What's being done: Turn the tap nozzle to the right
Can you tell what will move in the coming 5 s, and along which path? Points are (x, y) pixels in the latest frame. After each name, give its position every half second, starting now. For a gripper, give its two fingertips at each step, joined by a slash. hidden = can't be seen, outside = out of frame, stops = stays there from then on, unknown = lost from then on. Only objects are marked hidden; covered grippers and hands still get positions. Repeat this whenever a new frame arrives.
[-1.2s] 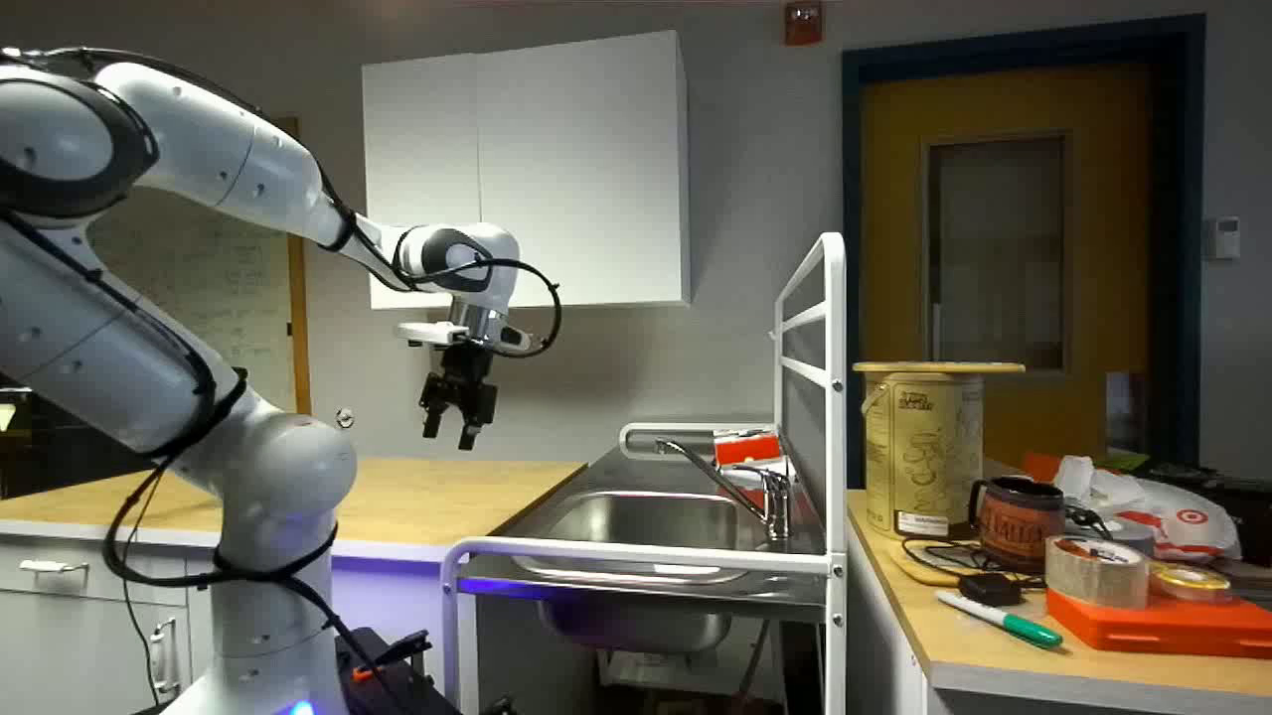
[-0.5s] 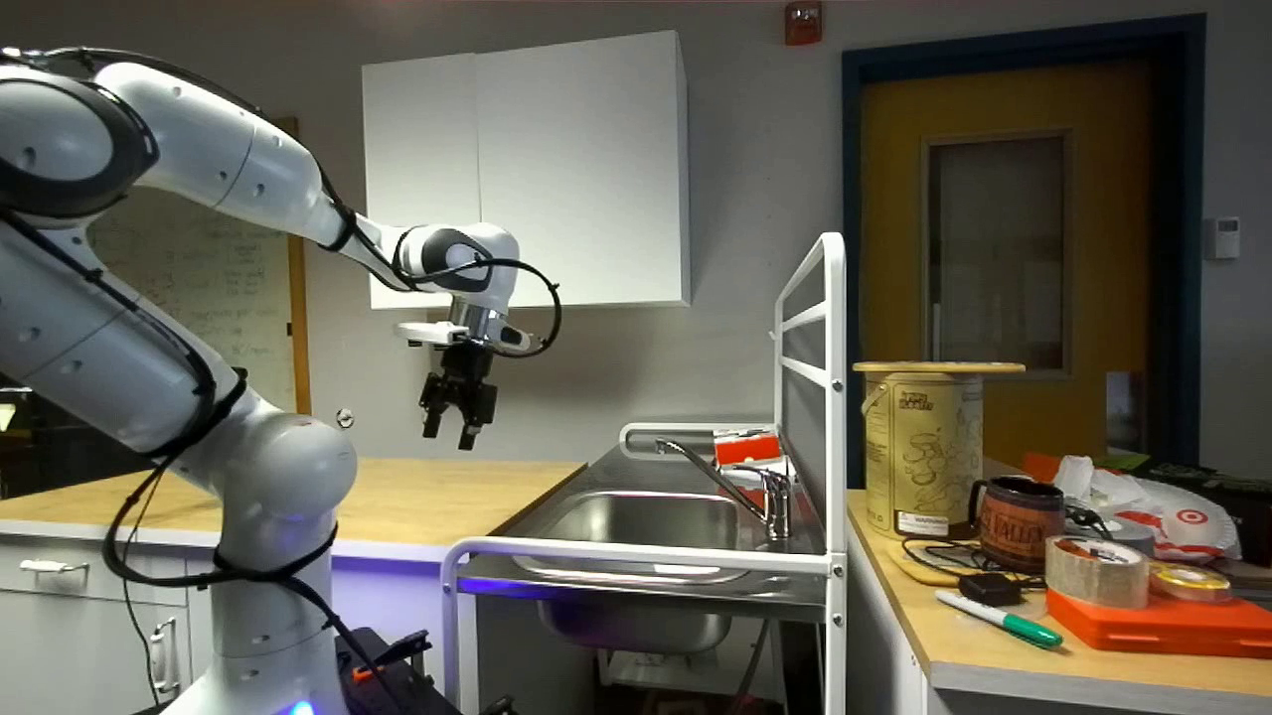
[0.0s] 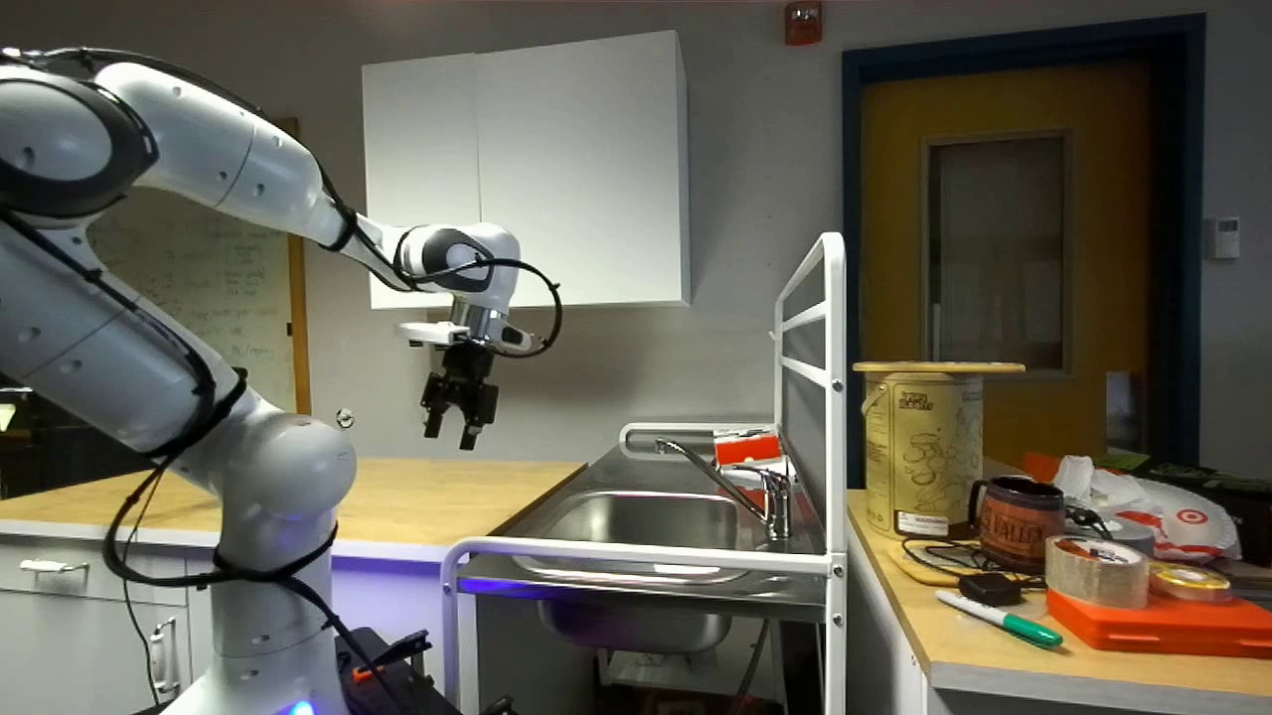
gripper: (466, 449)/(432, 438) (502, 441)/(473, 430) (552, 423)/(531, 411) (598, 406)/(588, 390) (646, 397)/(646, 377) (668, 414)/(678, 394) (669, 436)/(684, 418) (677, 462)/(693, 447) (685, 467)/(691, 462) (687, 475)/(687, 475) (697, 492)/(698, 491)

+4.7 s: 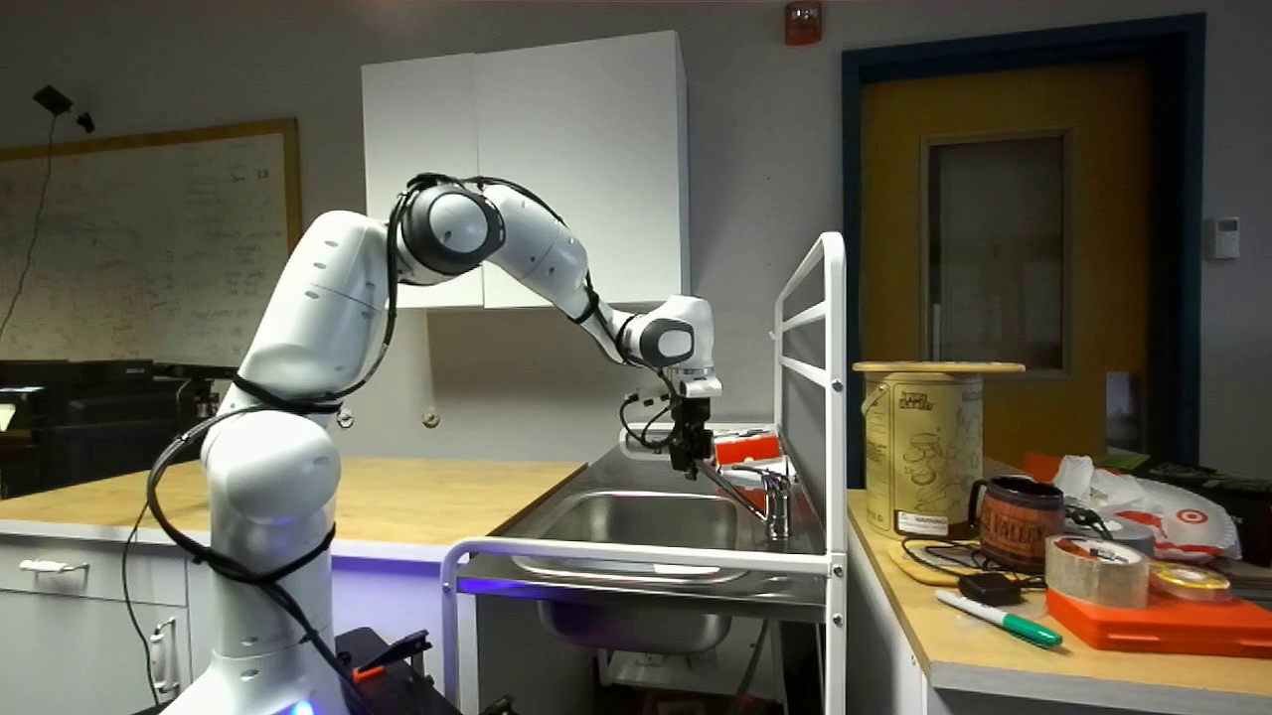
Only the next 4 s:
gripper: (691, 482)/(692, 482) (698, 496)/(698, 496) (697, 506)/(697, 506) (695, 509)/(695, 509) (693, 514)/(694, 513) (693, 517)/(694, 516) (689, 519)/(699, 510) (677, 500)/(698, 483) (668, 484)/(688, 467)

